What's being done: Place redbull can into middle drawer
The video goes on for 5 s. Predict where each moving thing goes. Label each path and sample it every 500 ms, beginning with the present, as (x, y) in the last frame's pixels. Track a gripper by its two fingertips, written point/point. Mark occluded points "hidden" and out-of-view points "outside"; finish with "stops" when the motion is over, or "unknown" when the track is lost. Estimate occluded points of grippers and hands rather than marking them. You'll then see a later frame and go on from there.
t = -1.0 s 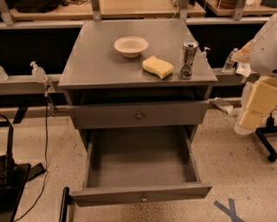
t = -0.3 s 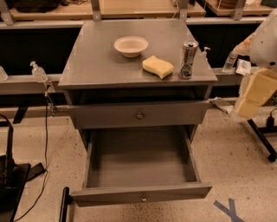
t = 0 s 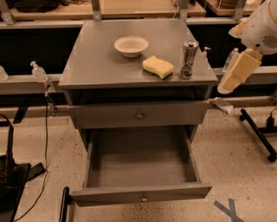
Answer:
silver Red Bull can: (188, 60) (188, 60) (188, 60) (188, 60) (188, 60) (188, 60) (187, 59) (187, 56) (184, 64) (177, 84) (176, 96)
robot gripper with yellow fingers: (222, 90)/(224, 79) (207, 76)/(211, 64) (194, 67)/(199, 56) (182, 63)/(188, 52) (176, 63)/(183, 51) (175, 62)/(181, 49) (179, 57)/(184, 47) (179, 57)/(184, 44) (175, 67)/(183, 49) (169, 86)/(177, 69) (169, 99)/(176, 82)

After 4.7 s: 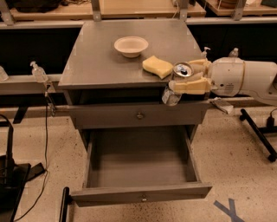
silver Red Bull can: (177, 84) (175, 102) (177, 117) (179, 129) (182, 141) (186, 146) (182, 151) (176, 155) (172, 157) stops
robot gripper with yellow fingers: (170, 86)/(177, 69) (169, 105)/(176, 89) (171, 119)/(177, 105) (174, 131)/(180, 118) (177, 144)/(182, 131) (180, 148)/(186, 136) (176, 152)/(181, 141) (169, 156)/(174, 145) (166, 159)/(171, 148) (165, 160)/(169, 149) (164, 158)/(169, 147)

